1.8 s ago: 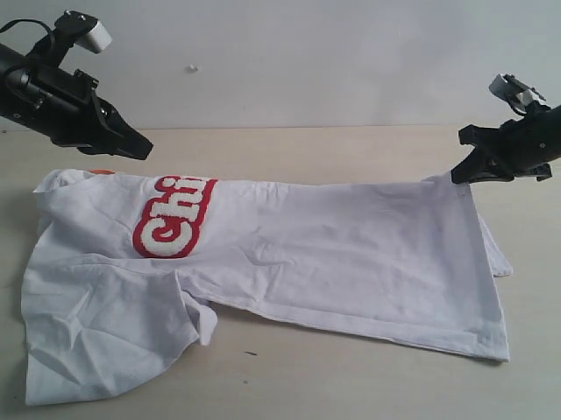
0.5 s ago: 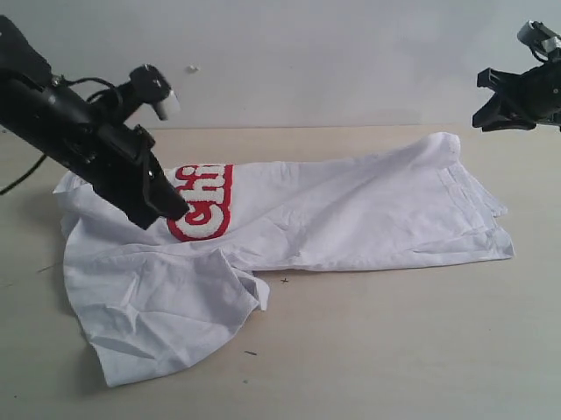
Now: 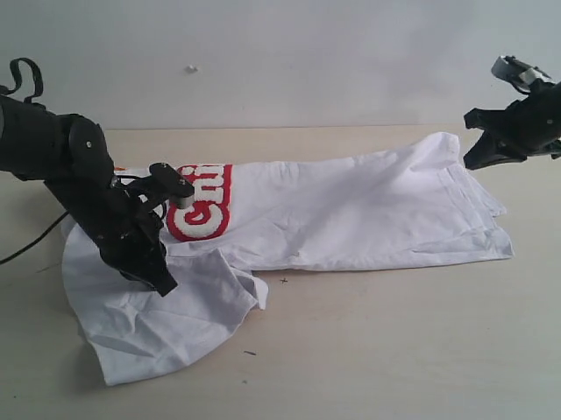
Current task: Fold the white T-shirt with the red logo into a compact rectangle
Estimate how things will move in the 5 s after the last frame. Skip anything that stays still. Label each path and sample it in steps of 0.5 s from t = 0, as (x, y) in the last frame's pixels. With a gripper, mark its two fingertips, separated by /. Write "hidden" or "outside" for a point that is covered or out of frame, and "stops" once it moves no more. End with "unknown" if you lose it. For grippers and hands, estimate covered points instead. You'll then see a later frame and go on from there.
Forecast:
white T-shirt with red logo: (267, 239) (254, 241) (255, 243) (255, 243) (256, 243) (257, 240) (258, 238) (255, 235) (250, 231) (253, 231) (258, 229)
robot's left gripper: (159, 287)/(159, 287) (126, 271)/(126, 272) (118, 272)/(118, 273) (117, 265)/(117, 266) (119, 261)/(120, 261) stops
robot's right gripper: (468, 162)/(468, 162) (455, 255)/(456, 255) (460, 213)/(461, 213) (465, 167)/(498, 177) (444, 194)/(471, 205) (453, 189)/(454, 189) (463, 158)/(465, 158) (451, 149)/(478, 158) (444, 105)/(471, 116) (458, 116)/(488, 122) (456, 109)/(501, 118)

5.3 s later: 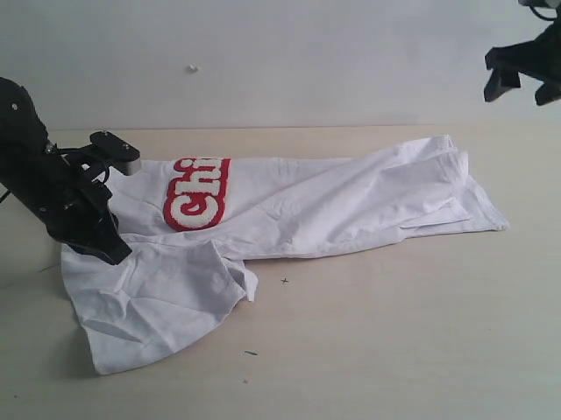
white T-shirt with red logo: (258, 229) (258, 229) (258, 229) (261, 229) (266, 229) (291, 231) (295, 231) (242, 256) (231, 262) stops
robot's left gripper: (120, 258)/(121, 259) (121, 256)/(121, 256) (122, 251)/(122, 251) (125, 249)/(125, 249) (130, 264)/(131, 264) (130, 265)/(131, 265) (182, 250)/(183, 251) (90, 323)/(90, 323) (54, 215)/(55, 215) outside/(50, 213) (28, 183)/(67, 177)
robot's right gripper: (486, 94)/(535, 99) (454, 150)/(483, 154) (462, 222)/(462, 222) (461, 157)/(461, 157) (467, 222)/(467, 222) (519, 231)/(519, 231) (492, 202)/(492, 202) (488, 201)/(489, 201) (433, 189)/(448, 188) (422, 192)/(454, 192) (422, 185)/(454, 185)

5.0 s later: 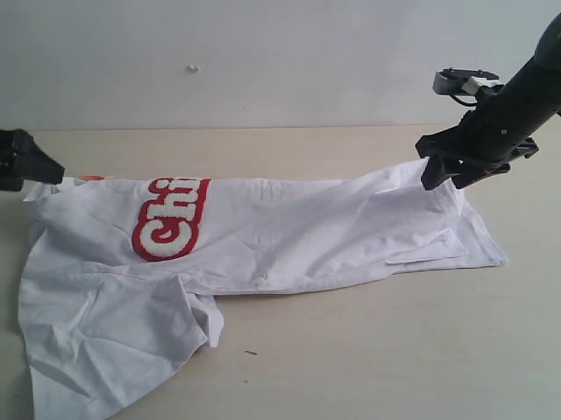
robot's left gripper: (28, 183)/(67, 177) (82, 303)/(110, 357) (130, 357)/(153, 418) (129, 377)/(135, 397) (141, 336)/(142, 341) (135, 203)/(136, 206) (152, 192)/(157, 228) (142, 145)/(154, 186) (127, 165)/(149, 206) (143, 180)/(157, 204) (146, 162)/(171, 185)

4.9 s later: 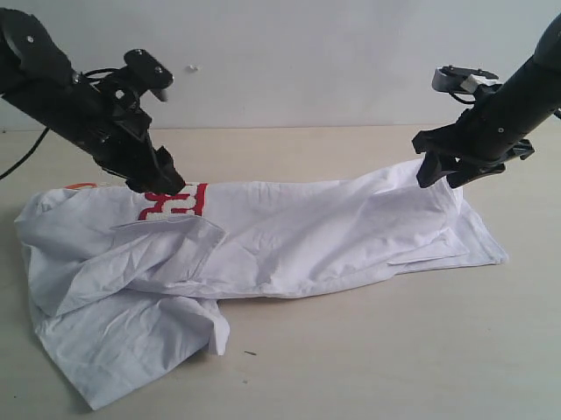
robot's left gripper: (157, 166)/(180, 191) (145, 169)/(158, 179) (106, 236)/(139, 254) (150, 212)/(163, 232) (151, 217)/(151, 218) (161, 178)/(162, 180) (153, 139)/(176, 178) (152, 142)/(175, 173) (144, 293)/(166, 337) (163, 338)/(184, 395) (160, 364)/(160, 366)

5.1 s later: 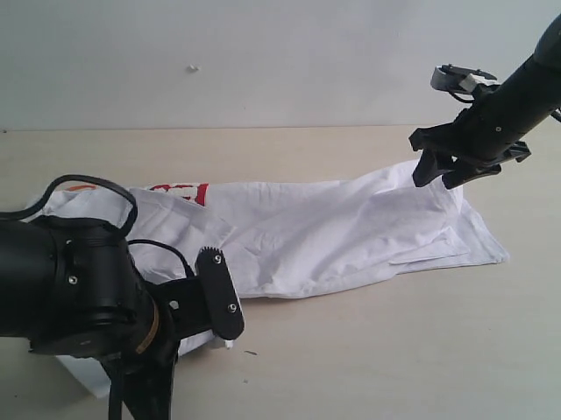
robot's left gripper: (162, 359)/(162, 362) (156, 299)/(157, 301) (163, 300)/(171, 328) (182, 307)/(199, 383) (209, 395)/outside (198, 365)/outside (187, 309)/(194, 342) (222, 361)/(231, 399) (186, 369)/outside (182, 372)/(188, 418) (177, 391)/outside

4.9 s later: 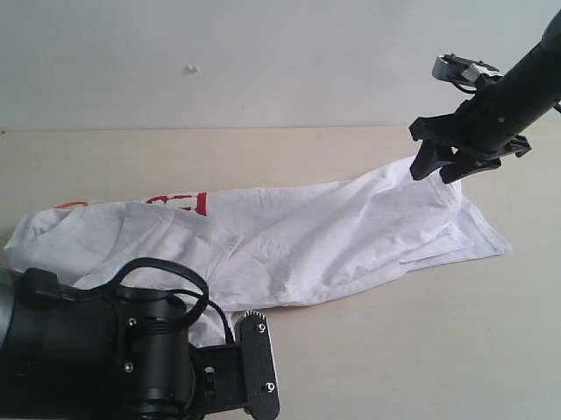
white T-shirt with red logo: (234, 267) (234, 267) (239, 260) (243, 252) (247, 247) stops
robot's left gripper: (177, 396)/outside (165, 381)/(166, 385) (153, 269)/(154, 273) (183, 209)/(183, 213) (175, 178)/(190, 234) (152, 142)/(174, 192) (157, 117)/(174, 145) (12, 159)/(50, 157) outside/(20, 211) outside/(17, 220) outside/(27, 208)
robot's right gripper: (410, 176)/(441, 180) (408, 178)/(439, 182) (408, 176)/(439, 181) (406, 175)/(437, 180) (406, 176)/(436, 181) (406, 176)/(436, 181) (406, 165)/(437, 169) (405, 125)/(435, 132) (435, 169)/(436, 169) (427, 163)/(428, 163) (427, 164)/(427, 164)

